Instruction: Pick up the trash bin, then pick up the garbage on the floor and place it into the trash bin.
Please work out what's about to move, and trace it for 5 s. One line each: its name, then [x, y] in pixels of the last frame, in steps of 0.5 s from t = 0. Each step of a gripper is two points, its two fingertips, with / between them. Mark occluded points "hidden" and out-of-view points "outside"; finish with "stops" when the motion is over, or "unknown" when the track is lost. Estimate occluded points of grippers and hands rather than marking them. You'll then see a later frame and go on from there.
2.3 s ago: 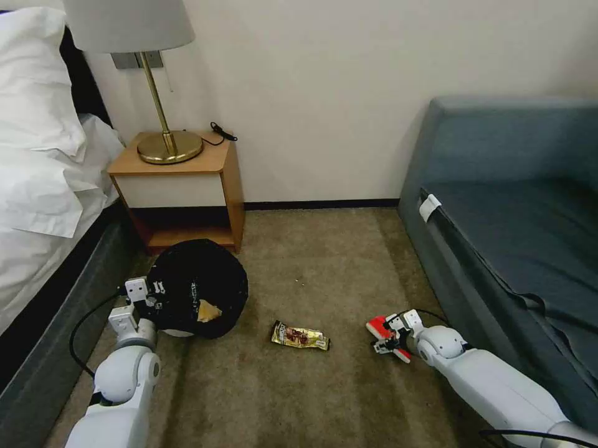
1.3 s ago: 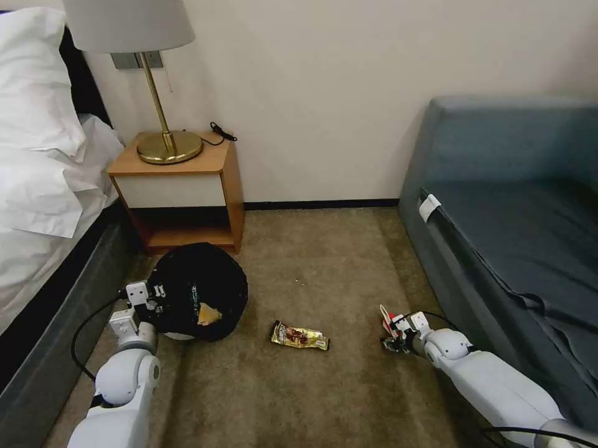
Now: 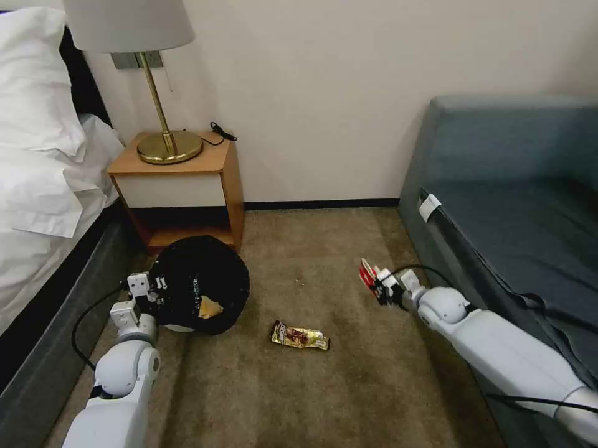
trash bin with black liner: [199, 286] [208, 285] [216, 284] [222, 284] [222, 285] [222, 284] [212, 281] [208, 286] [208, 289] [209, 293] [209, 294]
red and white packet: [372, 278] [313, 243] [256, 220] [218, 238] [232, 265] [235, 285] [223, 286] [221, 291] [220, 295] [220, 298] [221, 300]
yellow scrap: [209, 308] [218, 307] [227, 307] [232, 306] [232, 307] [231, 307] [221, 304] [218, 310] [218, 314] [218, 317] [218, 319]
robot's left gripper: [158, 270]/[160, 269] [168, 269]/[169, 269] [177, 267]/[179, 267] [183, 269]/[184, 268] [184, 269]/[186, 269] [184, 269]/[185, 269] [173, 265]/[175, 265] [167, 271]/[169, 270] [165, 274]/[167, 274] [168, 277]/[169, 277] [169, 279]/[171, 279]
robot's right gripper: [370, 287]/[370, 287] [327, 238]/[326, 238] [252, 228]/[251, 228] [215, 249]/[215, 249] [229, 251]/[219, 261] [247, 245]/[221, 268] [316, 238]/[289, 255] [337, 289]/[313, 308] [334, 309]/[313, 329] [333, 329]/[314, 351] [321, 333]/[304, 356]

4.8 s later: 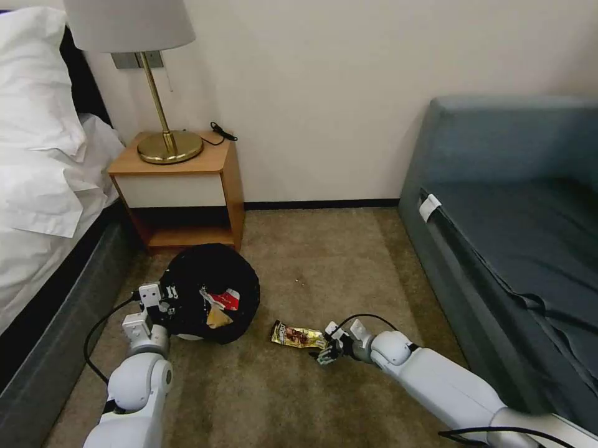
trash bin with black liner: [209, 294] [209, 295] [211, 294] [210, 294] [208, 293] [215, 289] [221, 285] [228, 281] stops
red and white packet: [221, 300] [221, 301] [222, 300] [221, 299] [220, 299] [226, 295] [233, 291] [240, 287] stops
gold and brown snack wrapper: [300, 337] [300, 337] [299, 336] [303, 335] [307, 333] [285, 296] [262, 259] [239, 221] [236, 244] [233, 267] [228, 282]
yellow scrap: [218, 318] [218, 319] [220, 317] [218, 318] [217, 318] [223, 314] [229, 310] [235, 305] stops
robot's left gripper: [168, 278]/[170, 278] [169, 280]/[171, 279] [170, 279]/[172, 278] [168, 278]/[170, 278] [167, 278]/[169, 277] [171, 272]/[173, 271] [182, 265]/[184, 265] [188, 263]/[189, 263] [193, 264]/[194, 263] [192, 267]/[194, 267] [187, 265]/[188, 265]
robot's right gripper: [327, 332]/[310, 354] [319, 333]/[302, 356] [315, 338]/[303, 356] [314, 345]/[311, 349] [321, 345]/[320, 345] [330, 309]/[330, 309] [319, 245]/[319, 245] [260, 244]/[260, 244] [240, 270]/[240, 270] [240, 281]/[239, 282] [248, 274]/[234, 290]

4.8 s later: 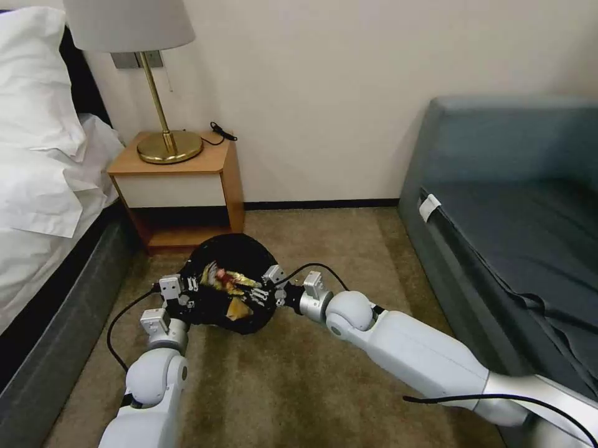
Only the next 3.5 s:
trash bin with black liner: [231, 284] [223, 280] [221, 276] [210, 282] [208, 291] [205, 299] [200, 304] [195, 309]
gold and brown snack wrapper: [232, 281] [222, 283] [222, 280] [214, 286] [213, 296] [211, 303] [206, 306] [202, 308]
yellow scrap: [238, 309] [232, 304] [231, 301] [226, 299] [223, 304] [219, 308] [214, 310] [209, 313]
robot's left gripper: [190, 268]/[192, 267] [182, 264]/[184, 264] [177, 263]/[179, 263] [166, 272]/[167, 272] [173, 286]/[174, 285] [158, 301]/[159, 300] [143, 312]/[160, 299] [110, 315]/[147, 294]
robot's right gripper: [247, 277]/[239, 287] [261, 247]/[235, 266] [333, 210]/[302, 202] [376, 249]/[345, 240] [383, 264]/[351, 256] [376, 270]/[344, 264] [373, 269]/[342, 263] [365, 264]/[333, 260]

